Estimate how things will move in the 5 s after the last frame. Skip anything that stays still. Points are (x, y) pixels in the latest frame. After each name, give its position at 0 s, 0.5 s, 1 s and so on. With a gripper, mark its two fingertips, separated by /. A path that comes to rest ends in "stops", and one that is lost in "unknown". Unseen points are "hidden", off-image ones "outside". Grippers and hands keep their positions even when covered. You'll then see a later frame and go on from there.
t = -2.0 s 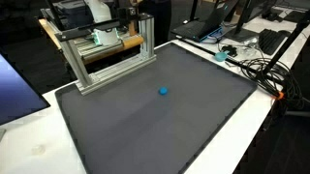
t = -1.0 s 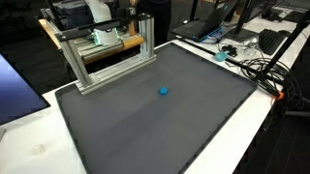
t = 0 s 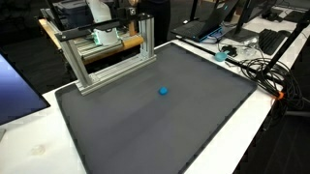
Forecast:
wooden roller: (133, 38) (133, 38) (133, 38) (133, 38) (133, 38) (133, 38) (137, 38) (148, 40) (160, 49) (164, 58) (165, 64)
gripper: (121, 2)/(139, 3) (123, 9)/(140, 9) (123, 13)/(139, 12) (122, 14)/(138, 13) (125, 16)/(135, 15) (126, 16)/(134, 15) (129, 15)/(138, 14) (143, 13)/(151, 12) (155, 26)/(164, 25) (159, 32)/(168, 30) (160, 43)/(169, 41)

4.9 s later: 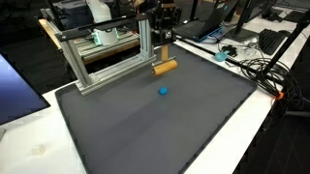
wooden roller: (165, 63) (167, 75) (166, 82) (167, 84) (166, 84) (165, 83) (165, 83) (164, 83) (163, 82) (161, 81) (158, 78)
blue dough: (163, 91) (163, 91) (163, 91) hidden hidden hidden (162, 91) (162, 91) (162, 90) (160, 87) (158, 82)
gripper: (160, 41)/(169, 39) (162, 55)/(171, 53) (162, 62)/(171, 60) (163, 64)/(172, 63) (163, 63)/(172, 61) (163, 63)/(172, 62) (162, 63)/(171, 62) (162, 64)/(170, 62) (161, 63)/(169, 62) (160, 63)/(168, 61) (156, 62)/(165, 60)

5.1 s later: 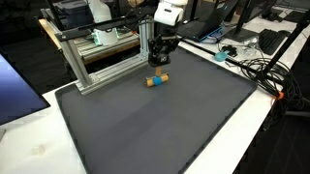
wooden roller: (157, 78) (157, 76) (165, 73) (174, 82) (176, 89) (175, 90) (181, 84) (180, 74) (177, 74) (174, 79) (173, 82)
blue dough: (157, 81) (157, 84) (163, 83) (171, 91) stops
gripper: (156, 62)/(164, 60) (155, 59)/(164, 57) (164, 55)/(172, 53) (172, 64)/(180, 61) (174, 70)/(182, 68) (173, 72)/(182, 70) (180, 64)/(187, 60) (177, 51)/(181, 47) (176, 51)/(178, 47) (175, 57)/(176, 53) (172, 64)/(174, 60)

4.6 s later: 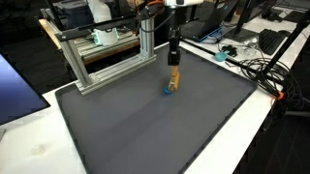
wooden roller: (174, 80) (173, 82) (173, 84) (172, 85) (172, 85) (171, 85) (170, 85) (169, 85) stops
gripper: (174, 59)/(176, 54) (173, 65)/(174, 60) (173, 65)/(174, 61) (172, 66)/(173, 61) (172, 66)/(173, 61) (171, 66)/(172, 61) (171, 66)/(172, 61) (170, 66)/(171, 61) stops

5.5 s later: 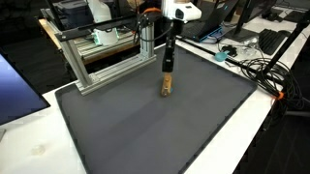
wooden roller: (167, 85) (167, 85) (171, 86) (176, 87) (176, 87) (175, 87) (175, 87) (174, 87) (172, 87) (171, 87) (169, 87)
gripper: (168, 66)/(169, 61) (169, 66)/(170, 61) (170, 67)/(172, 62) (175, 68)/(176, 62) (176, 69)/(177, 64) (175, 68)/(176, 63) (174, 68)/(175, 63) (174, 69)/(175, 63) (173, 69)/(174, 64) (171, 69)/(172, 64) (168, 69)/(169, 63)

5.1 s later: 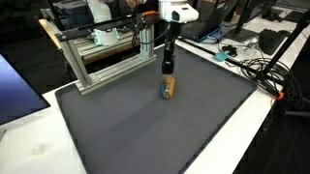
wooden roller: (169, 87) (167, 87) (165, 87) (164, 87) (163, 87) (162, 87) (161, 87) (160, 87) stops
gripper: (167, 68)/(169, 63) (166, 69)/(167, 63) (164, 68)/(165, 63) (163, 69)/(164, 63) (162, 68)/(163, 63) (161, 68)/(162, 63) (160, 68)/(161, 63) (159, 68)/(160, 63) stops

